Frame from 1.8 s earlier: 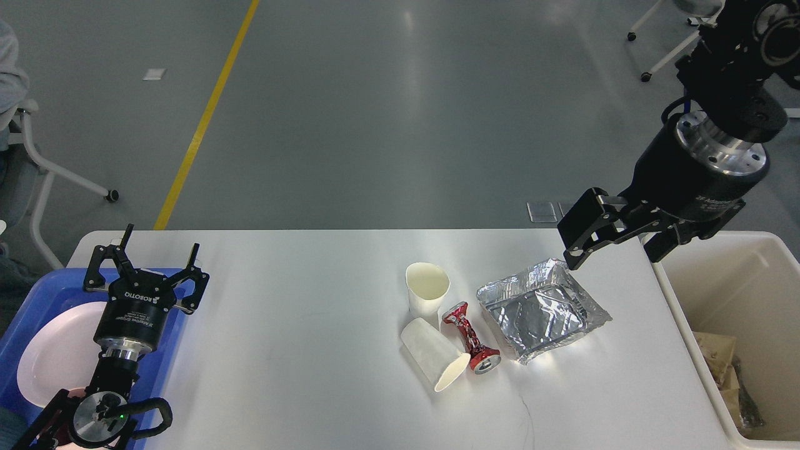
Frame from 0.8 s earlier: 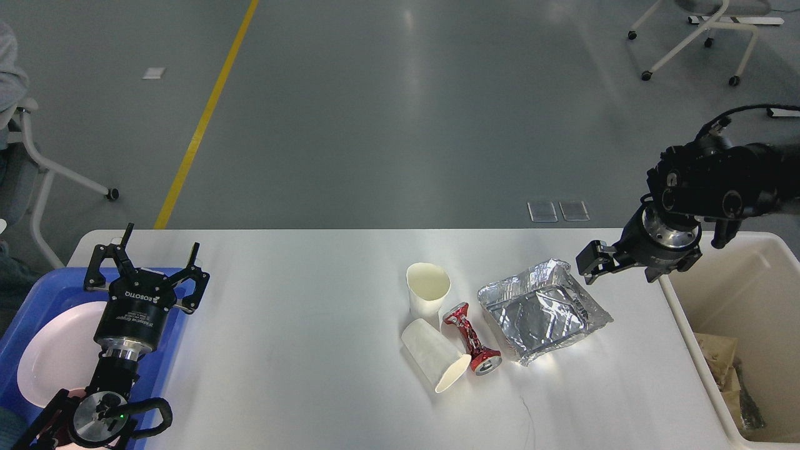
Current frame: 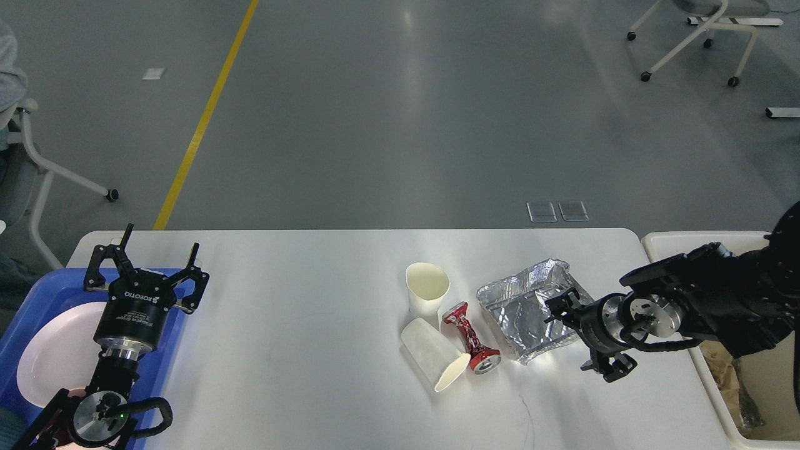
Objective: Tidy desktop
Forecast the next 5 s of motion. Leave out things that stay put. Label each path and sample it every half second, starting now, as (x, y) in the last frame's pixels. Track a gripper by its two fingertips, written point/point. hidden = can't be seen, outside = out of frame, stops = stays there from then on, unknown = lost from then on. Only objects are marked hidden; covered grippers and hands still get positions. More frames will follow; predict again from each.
aluminium foil tray: (544, 310) (544, 310) (544, 312) (545, 314) (560, 300) (596, 268) (605, 255) (672, 268) (779, 289) (767, 317) (757, 331)
robot's right gripper: (547, 322)/(581, 364) (553, 327)/(575, 359) (560, 338)/(569, 352) (563, 353)/(563, 353) (572, 343)/(572, 343) (634, 295)/(634, 295) (650, 280)/(650, 280) (741, 277)/(741, 277) outside outside outside

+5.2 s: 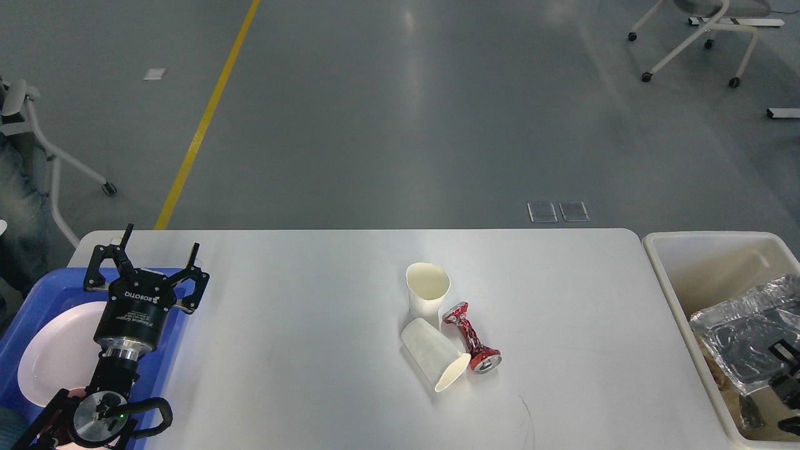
aluminium foil tray: (754, 333) (748, 382) (749, 382) (749, 382) (749, 382) (749, 382) (749, 382) (749, 382) (749, 382) hidden hidden
robot's right gripper: outside outside (780, 320)/outside (718, 239)/(787, 246) (637, 224)/(710, 215) (596, 256)/(674, 243) (550, 284)/(621, 271) (457, 330)/(506, 304) (421, 364)/(462, 339) (415, 366)/(454, 339) (429, 374)/(462, 349)

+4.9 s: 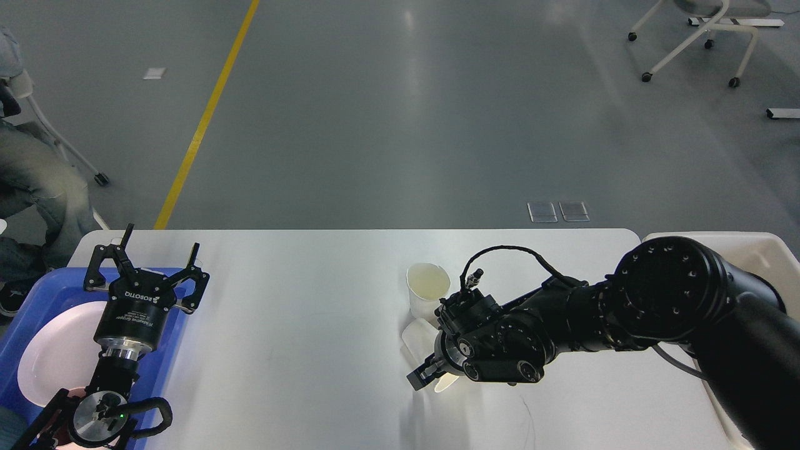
white paper cup: (434, 354) (434, 354) (436, 357) (477, 323) (544, 278) (672, 266) (777, 283) (795, 347) (785, 351) (779, 351) hidden
robot's right gripper: (427, 374)/(462, 347) (438, 374)/(454, 362) (444, 377)/(444, 377) (479, 348)/(479, 348) (553, 299)/(553, 299) (628, 274)/(628, 274) (783, 290)/(783, 290) outside (764, 367)/(764, 367) (734, 355)/(788, 389) (735, 352)/(788, 387)

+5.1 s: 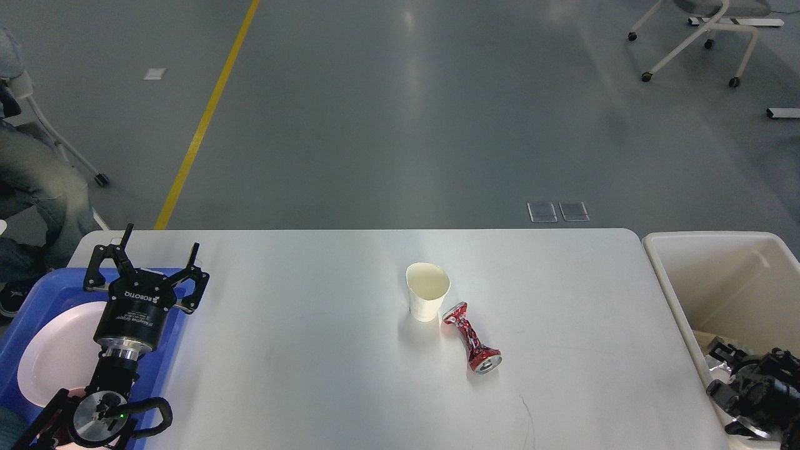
robot's right gripper: (735, 353)/(788, 387) (730, 307)/(787, 334) (668, 202)/(734, 203) (562, 233)/(638, 217) (548, 261)/(626, 250) (495, 218)/(565, 212) (418, 236)/(475, 235) (395, 248)/(446, 254) (409, 264)/(457, 271) (429, 287)/(469, 292) (447, 295)/(447, 295)

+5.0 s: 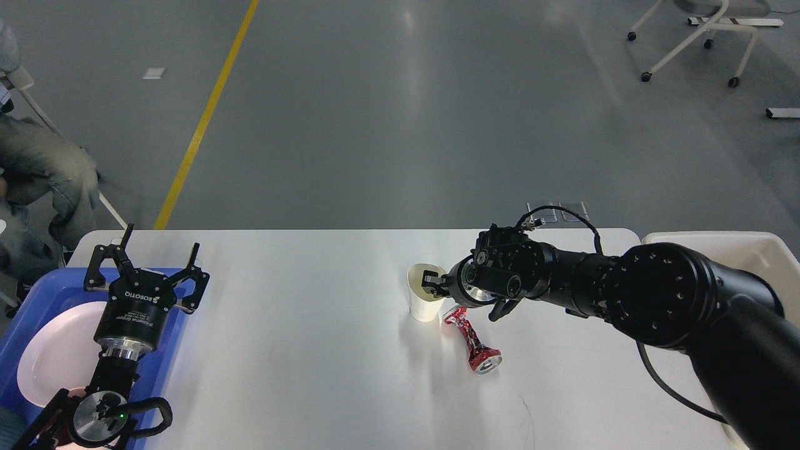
white paper cup: (426, 291) (424, 294) (439, 257) (531, 242) (585, 244) (720, 259) (774, 323) (759, 376) (750, 387) hidden hidden
robot's right gripper: (447, 295)/(447, 295) (440, 300)/(440, 300) (465, 255)/(465, 255) (570, 260)/(570, 260) (619, 245)/(619, 245) (762, 269)/(762, 269) outside (783, 392)/(783, 392) (758, 371)/outside (750, 352)/outside (728, 293)/(794, 309)

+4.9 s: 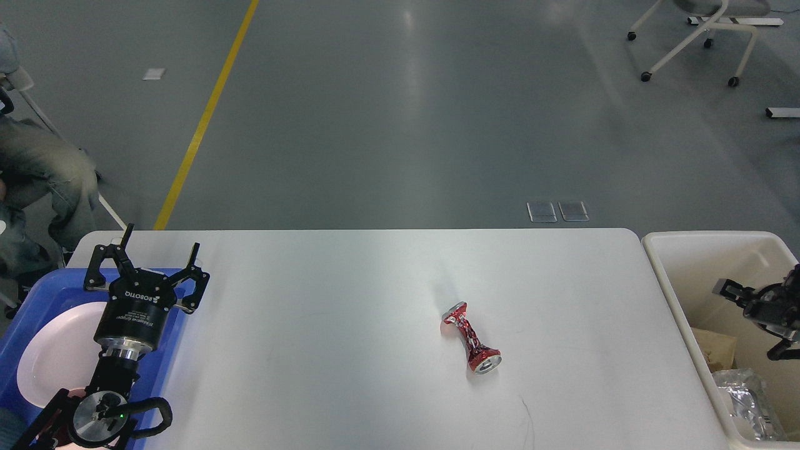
crushed red can: (471, 339) (471, 339) (471, 339) (471, 339) (471, 339) (471, 339) (471, 339) (471, 339) (473, 338) (477, 336) (498, 324)
robot's right gripper: (737, 297)/(797, 322) (671, 239)/(743, 236) (583, 239)/(664, 230) (566, 250)/(646, 242) (478, 298)/(534, 281) (469, 340)/(514, 327) (455, 347)/(498, 334) (456, 350)/(492, 339) (471, 348)/(476, 346) (471, 348)/(471, 348) (483, 339)/(483, 339)

